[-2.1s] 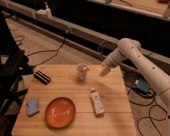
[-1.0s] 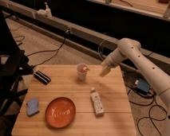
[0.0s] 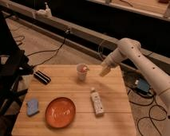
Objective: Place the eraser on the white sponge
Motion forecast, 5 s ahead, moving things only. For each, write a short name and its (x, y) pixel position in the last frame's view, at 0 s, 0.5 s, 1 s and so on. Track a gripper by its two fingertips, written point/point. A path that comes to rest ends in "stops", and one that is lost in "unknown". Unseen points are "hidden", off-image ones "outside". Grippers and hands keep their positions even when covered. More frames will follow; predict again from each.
robot's right gripper: (101, 76)/(103, 65) (89, 71)/(90, 60) (72, 68)/(73, 56) (71, 68)/(72, 56) (60, 67)/(61, 55) (51, 72)/(51, 61) (47, 76)/(47, 65) (48, 76)/(49, 65) (45, 79)/(48, 69) (44, 84)/(48, 75) (47, 82)/(50, 76)

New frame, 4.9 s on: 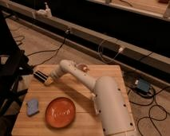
black eraser with white stripes: (42, 78) (42, 77) (44, 79) (46, 82) (44, 87) (38, 95) (31, 103) (30, 105) (31, 105) stops
robot's right gripper: (46, 83)/(50, 76) (48, 80)/(48, 79) (49, 79)/(49, 78) (54, 80)/(54, 80) (54, 89)/(54, 88) (46, 95)/(46, 95) (42, 103)/(37, 99) (43, 104)/(36, 98) (43, 104)/(36, 98) (43, 103)/(37, 97) (42, 102)/(38, 98)

